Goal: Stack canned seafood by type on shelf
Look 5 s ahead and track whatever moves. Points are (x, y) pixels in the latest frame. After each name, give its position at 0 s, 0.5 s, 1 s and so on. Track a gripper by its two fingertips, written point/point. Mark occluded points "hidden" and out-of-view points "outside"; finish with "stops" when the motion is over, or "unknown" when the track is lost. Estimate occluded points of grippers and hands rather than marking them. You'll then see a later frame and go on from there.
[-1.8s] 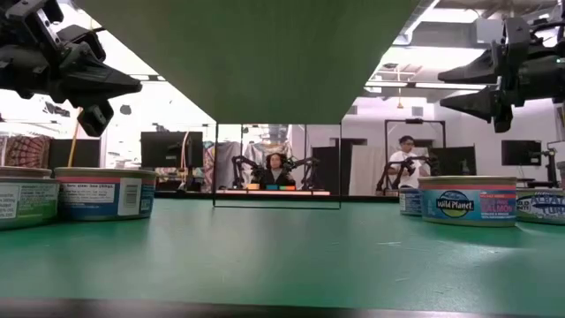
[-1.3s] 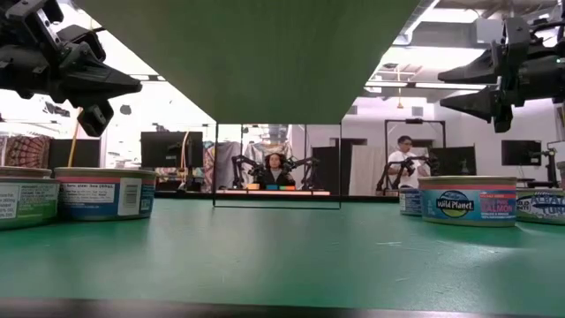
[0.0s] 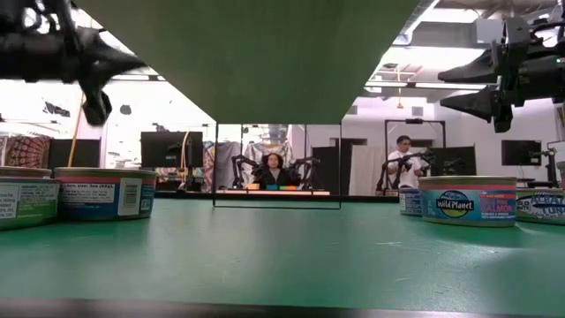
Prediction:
blue and pink salmon can: (468, 201) (468, 201) (468, 201) (468, 201) (468, 201) (468, 201) (469, 201) (477, 191) (485, 178) (480, 180) (477, 181)
blue tuna can: (432, 201) (432, 201) (432, 201) (432, 201) (432, 201) (432, 201) (432, 201) (430, 201) (426, 201) (421, 201) (417, 201)
robot's left gripper: (154, 57)/(154, 57) (154, 33)/(154, 33) (148, 25)/(148, 25) (167, 20)/(167, 20) (187, 17)/(191, 4) (188, 7)/outside (188, 7)/outside (188, 7)/outside (188, 6)/outside (188, 10)/outside (185, 24)/(191, 0)
robot's right gripper: (439, 78)/(441, 102) (451, 29)/(445, 63) (472, 3)/(460, 37) (449, 21)/(459, 47) (446, 89)/(452, 106) (465, 133)/(465, 150) (487, 171)/(488, 181) (499, 196)/(501, 199) (490, 202)/(491, 203) (470, 141)/(472, 146) (459, 102)/(475, 126)

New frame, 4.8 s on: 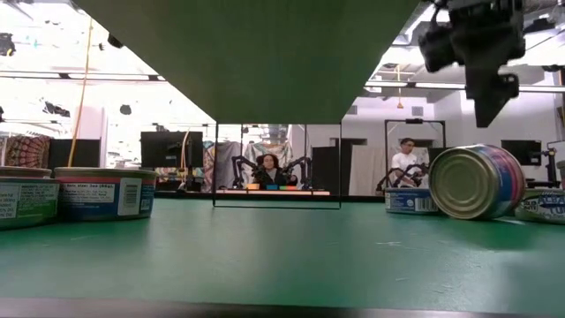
blue and pink salmon can: (477, 182) (478, 179) (480, 176) (471, 149) (430, 50) hidden hidden hidden hidden hidden hidden
blue tuna can: hidden hidden hidden (497, 201) (497, 201) (497, 201) (497, 201) (497, 201) (495, 201) (488, 201) (480, 201)
robot's left gripper: (186, 19)/outside (184, 25)/(191, 1) (185, 18)/outside (185, 17)/outside (204, 19)/outside (189, 46)/(197, 21) (181, 52)/(189, 27) (180, 54)/(189, 28) (179, 48)/(187, 21) stops
robot's right gripper: (471, 100)/(481, 127) (461, 132)/(483, 143) (458, 172)/(479, 173) (493, 138)/(486, 143) (408, 14)/(386, 15) (300, 42)/(292, 30) (285, 55)/(279, 44) (310, 52)/(298, 51) (373, 24)/(364, 38) (530, 127)/(518, 137) outside

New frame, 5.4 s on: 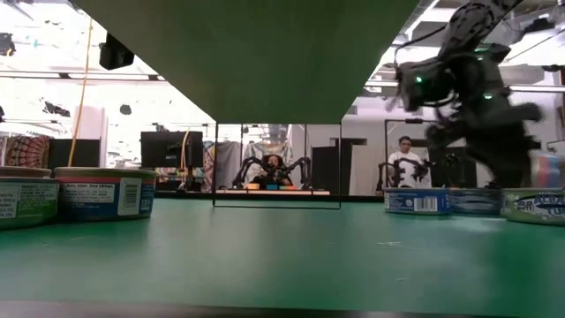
blue and pink salmon can: (547, 180) (540, 181) (535, 181) (534, 181) (526, 182) (512, 181) (468, 139) hidden hidden hidden hidden
blue tuna can: (474, 201) (459, 201) (448, 201) (448, 201) (448, 201) (448, 201) (437, 200) (431, 200) stops
robot's left gripper: (180, 50)/(187, 24) (179, 48)/(186, 21) (179, 49)/(186, 23) (180, 50)/(187, 25) (182, 54)/(189, 33) (183, 53)/(190, 32) (183, 54)/(191, 34) (188, 48)/(196, 27) (202, 24)/outside (203, 18)/outside (203, 19)/outside
robot's right gripper: (516, 195)/(511, 196) (473, 154)/(472, 159) (530, 130)/(474, 144) outside/(499, 156) outside/(517, 187) (542, 190)/(499, 187) (491, 153)/(456, 149) (416, 23)/(388, 21) outside (288, 30)/(275, 15) (285, 5)/outside

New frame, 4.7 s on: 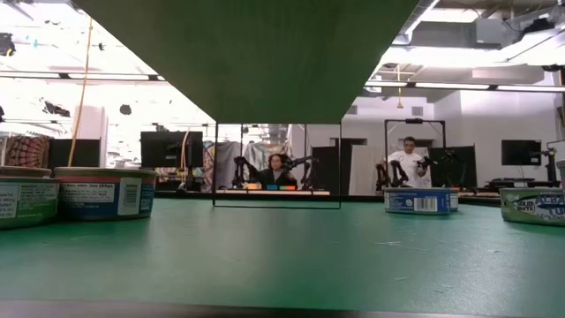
blue tuna can: (431, 200) (431, 200) (431, 200) (431, 200) (431, 200) (431, 200) (439, 194) (452, 186) stops
robot's left gripper: (203, 19)/outside (203, 16)/outside outside outside (185, 4)/outside (185, 9)/outside (184, 10)/outside (184, 10)/outside (184, 17)/outside (187, 26)/(194, 4) (186, 13)/outside
robot's right gripper: (289, 24)/(272, 10) outside (335, 3)/(332, 21) (378, 56)/(379, 73) (420, 144)/(425, 151) (442, 181)/(452, 187) (452, 196)/(455, 197) (460, 198)/(461, 198) (444, 166)/(446, 166) (430, 144)/(436, 150) (461, 174)/(466, 177)

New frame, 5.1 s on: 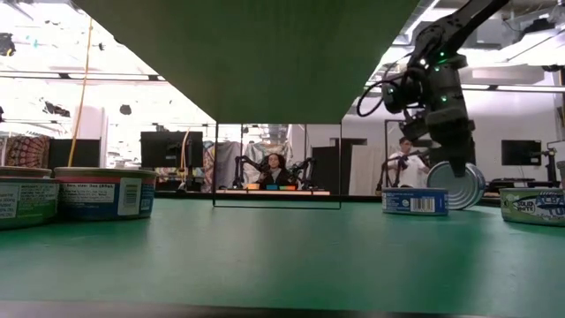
blue tuna can: (456, 185) (439, 147) hidden hidden hidden hidden hidden hidden hidden hidden hidden
robot's left gripper: (186, 13)/outside (184, 19)/outside (190, 15)/outside outside outside outside outside outside outside (180, 11)/outside (182, 22)/outside
robot's right gripper: (456, 176)/(461, 179) (440, 132)/(436, 138) outside outside outside outside/(288, 1) (294, 2)/(289, 2) (326, 5)/(319, 12) (406, 90)/(401, 101) (421, 171)/(425, 179) (404, 171)/(410, 183)

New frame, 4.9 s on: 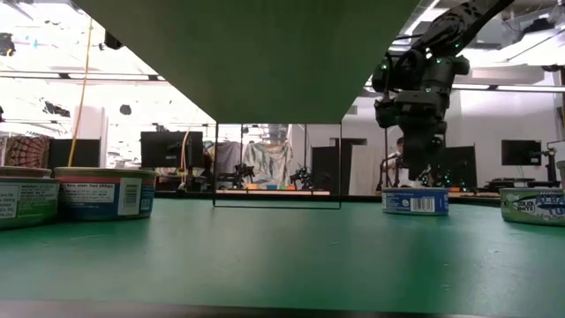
blue tuna can: (415, 201) (417, 194) (418, 186) (411, 181) (389, 182) (368, 183) (368, 183) (405, 161) hidden hidden hidden
robot's left gripper: (182, 21)/outside (182, 24)/outside (181, 25)/outside (181, 23)/outside (181, 23)/outside (181, 22)/outside (181, 21)/outside (181, 20)/outside (182, 23)/outside outside outside
robot's right gripper: (404, 167)/(410, 179) (413, 186)/(416, 191) (427, 202)/(427, 202) (432, 182)/(432, 182) (387, 134)/(391, 142) (365, 136)/(364, 144) (368, 171)/(364, 175) (412, 148)/(406, 152) outside outside outside

